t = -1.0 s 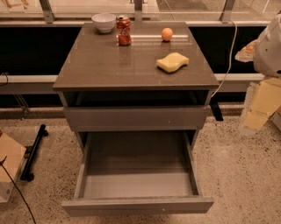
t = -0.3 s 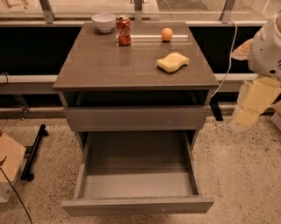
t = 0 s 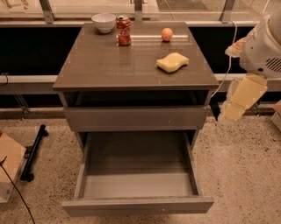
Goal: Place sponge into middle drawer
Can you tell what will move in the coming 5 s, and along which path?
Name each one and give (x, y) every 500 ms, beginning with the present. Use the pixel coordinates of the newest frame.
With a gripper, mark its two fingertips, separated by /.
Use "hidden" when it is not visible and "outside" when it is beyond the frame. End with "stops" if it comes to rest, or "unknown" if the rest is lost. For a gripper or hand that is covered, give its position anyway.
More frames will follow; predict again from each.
robot gripper: (224, 123)/(221, 115) (214, 111)/(212, 104) (209, 107)/(208, 100) (184, 84)/(184, 78) (172, 71)/(173, 64) (166, 67)/(167, 59) (158, 66)/(161, 58) (153, 64)/(158, 57) (153, 62)/(159, 55) (154, 64)/(161, 57) (155, 67)/(160, 59)

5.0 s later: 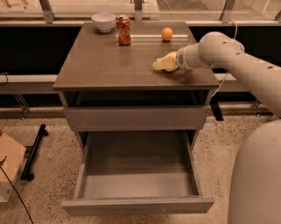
yellow sponge: (173, 62) (172, 61) (174, 58) (177, 59) (177, 82) (171, 110) (161, 134) (159, 140) (156, 146) (153, 160) (151, 173)
robot gripper: (155, 67)/(160, 59) (160, 66)/(163, 60) (162, 65)/(164, 58) (166, 68)/(165, 60) (165, 94)/(164, 84) (159, 121)/(158, 112) (149, 143)/(149, 135) (147, 149)/(147, 141) (144, 155)/(144, 147) (143, 167)/(143, 160) (143, 179)/(143, 172)

